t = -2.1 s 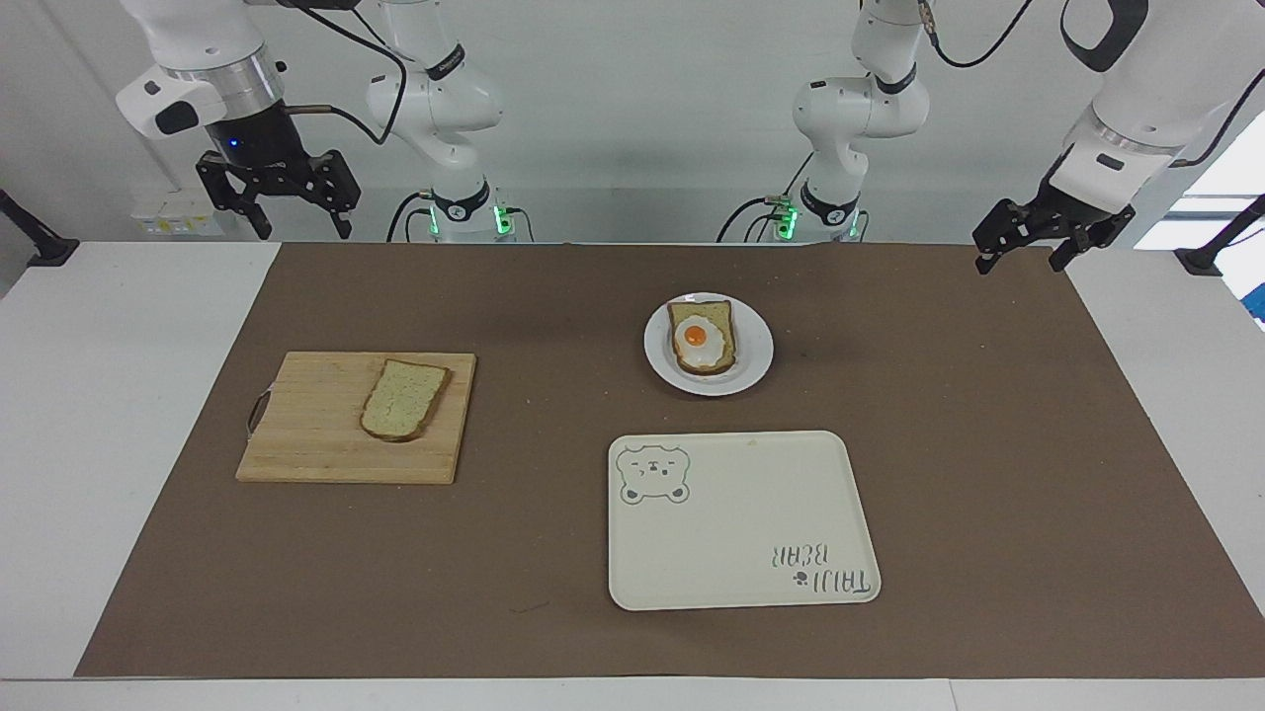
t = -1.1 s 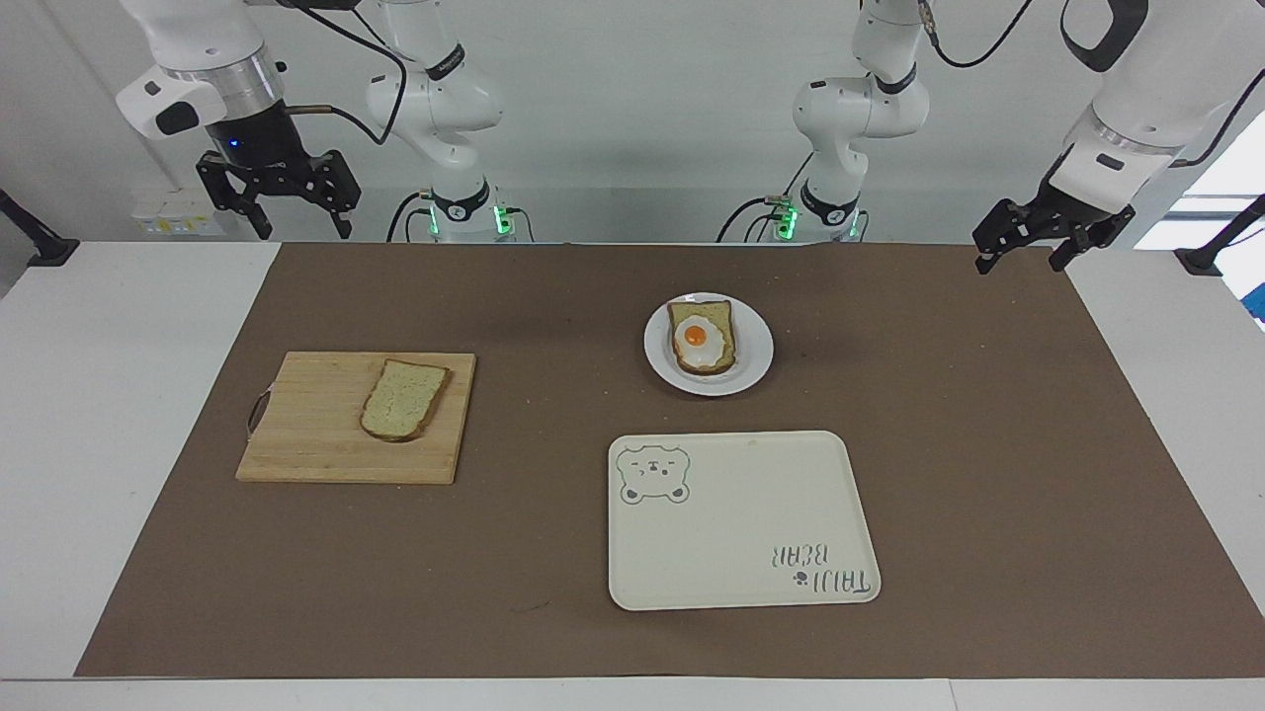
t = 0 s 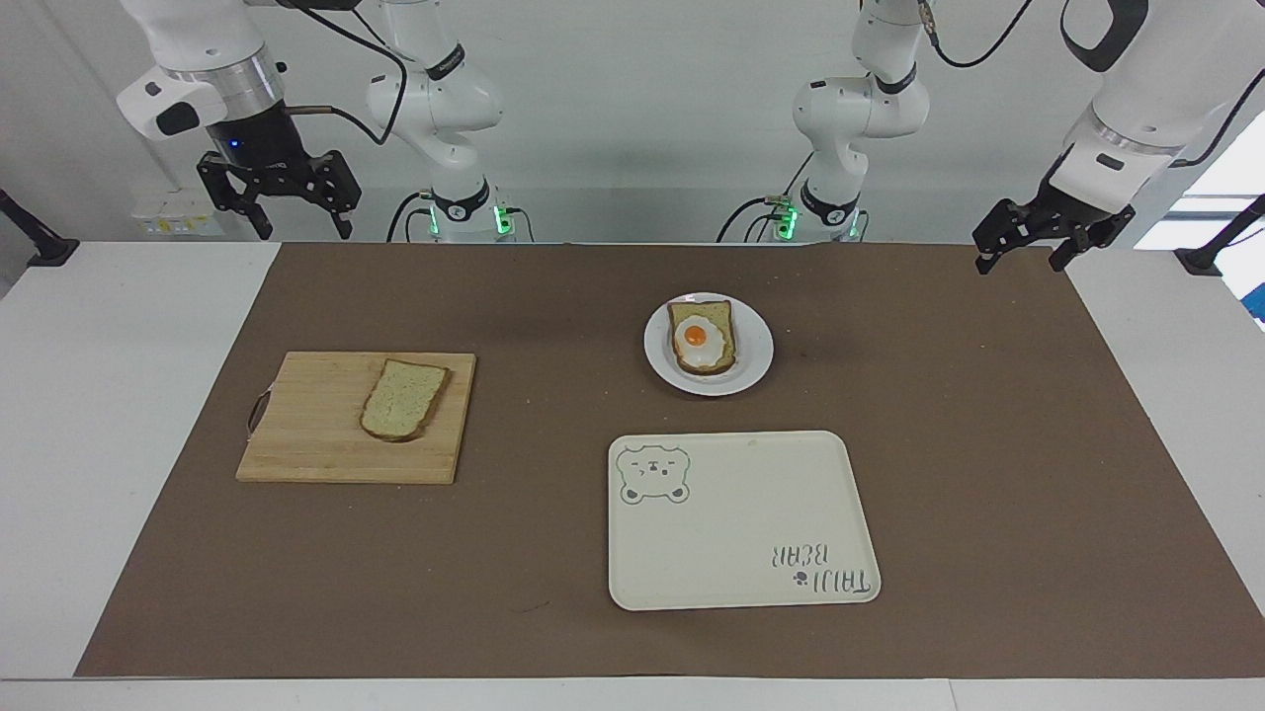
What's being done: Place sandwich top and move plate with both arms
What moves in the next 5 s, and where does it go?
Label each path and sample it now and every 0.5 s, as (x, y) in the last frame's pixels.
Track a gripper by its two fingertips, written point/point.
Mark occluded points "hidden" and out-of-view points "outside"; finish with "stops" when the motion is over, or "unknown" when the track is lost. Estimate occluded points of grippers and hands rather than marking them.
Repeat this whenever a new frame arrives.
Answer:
robot's right gripper: (269, 234)/(344, 234) (273, 244)/(346, 244) (279, 266)/(352, 266) (306, 325)/(373, 324) (328, 375)/(389, 375) (320, 390)/(377, 389) (337, 398)/(389, 398) (343, 402)/(392, 403) (356, 405)/(395, 406) (371, 408)/(385, 408) (375, 407)/(380, 407)

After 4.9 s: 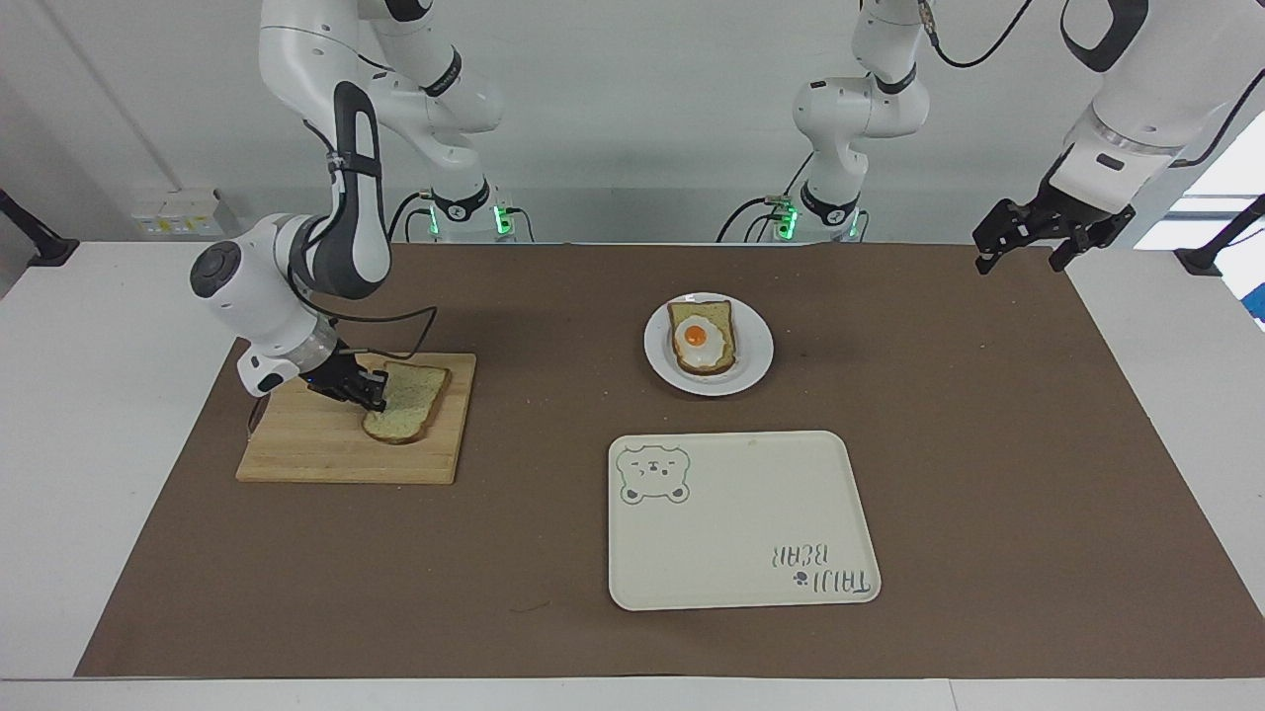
plain bread slice: (407, 401) (420, 386) (471, 366) (577, 340) (674, 324) (708, 329) (718, 338) stops
robot's left gripper: (987, 267)/(1055, 263) (987, 267)/(1055, 263) (987, 267)/(1055, 263) (987, 267)/(1055, 263) (987, 267)/(1055, 263) (987, 267)/(1055, 263) (987, 267)/(1055, 263) (985, 267)/(1053, 263) (926, 278)/(984, 285) (847, 309)/(895, 320) (809, 323)/(849, 339)
robot's right gripper: (374, 408)/(381, 408) (386, 389)/(392, 389) (433, 369)/(439, 367) (545, 345)/(551, 344) (648, 326)/(654, 325) (680, 337)/(686, 335) (695, 347)/(701, 345) (689, 351)/(707, 345) (640, 373)/(690, 355) (542, 370)/(599, 356) (454, 346)/(514, 339)

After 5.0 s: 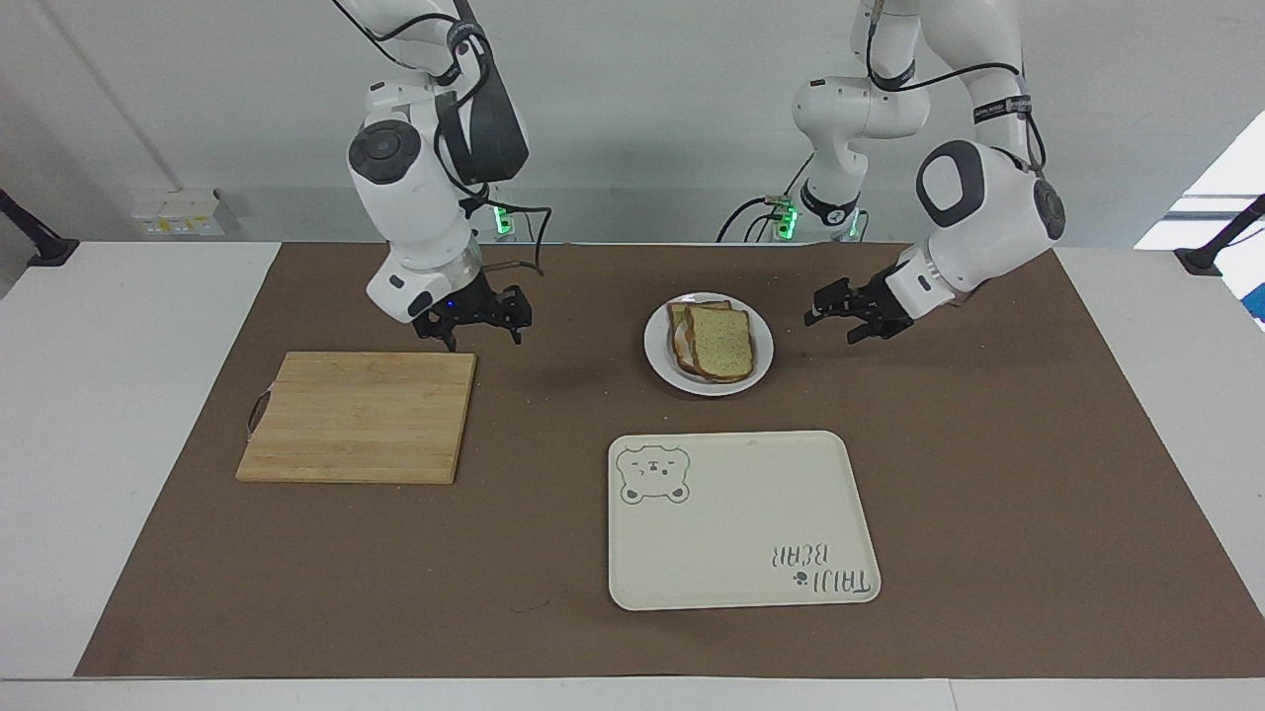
plain bread slice: (721, 344) (721, 344) (721, 344) (717, 344) (715, 343) (712, 341) (717, 347) (742, 364) (773, 418) (777, 475) (769, 504)
white round plate: (708, 344) (708, 344) (708, 344) (704, 344) (703, 343) (701, 342) (709, 347) (730, 364) (760, 418) (763, 471) (755, 502)
bread slice with fried egg: (702, 338) (702, 338) (702, 338) (699, 338) (698, 338) (697, 338) (705, 341) (727, 358) (752, 409) (753, 461) (745, 490)
robot's left gripper: (810, 322)/(849, 339) (762, 324)/(793, 340) (754, 321)/(778, 336) (751, 327)/(762, 333) (742, 332)/(751, 337) (741, 333)/(744, 335) (755, 336)/(757, 338) (776, 349)/(777, 351) (809, 397)/(810, 399) (813, 447)/(814, 448) (804, 473)/(805, 474)
robot's right gripper: (455, 346)/(515, 340) (377, 309)/(440, 308) (312, 250)/(383, 255) (269, 225)/(343, 231) (274, 225)/(346, 232) stops

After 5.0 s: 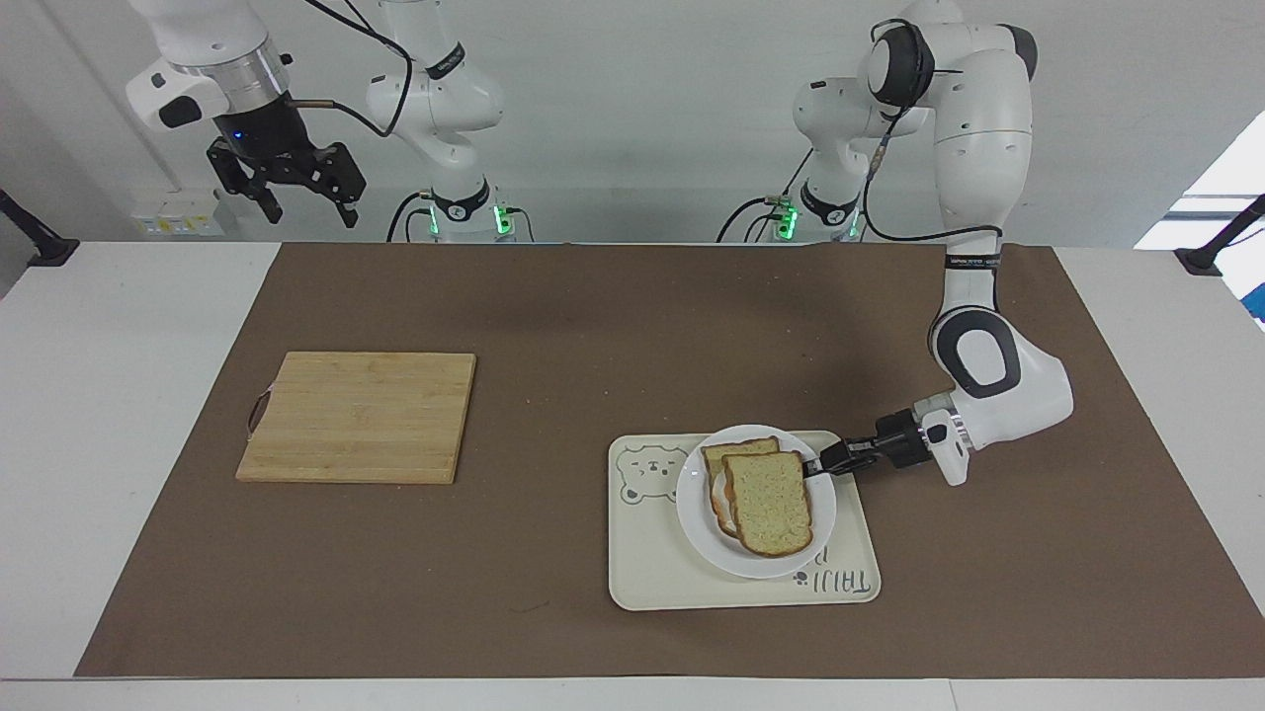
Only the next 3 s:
plain bread slice: (769, 504) (748, 504) stops
white round plate: (755, 502) (734, 503) stops
bread slice with fried egg: (745, 490) (725, 493) stops
robot's left gripper: (804, 473)/(806, 474) (778, 475)/(781, 476) (822, 478)/(847, 485) (883, 453)/(920, 453) (957, 386)/(1018, 383) (981, 297)/(1047, 293) (988, 285)/(1055, 280)

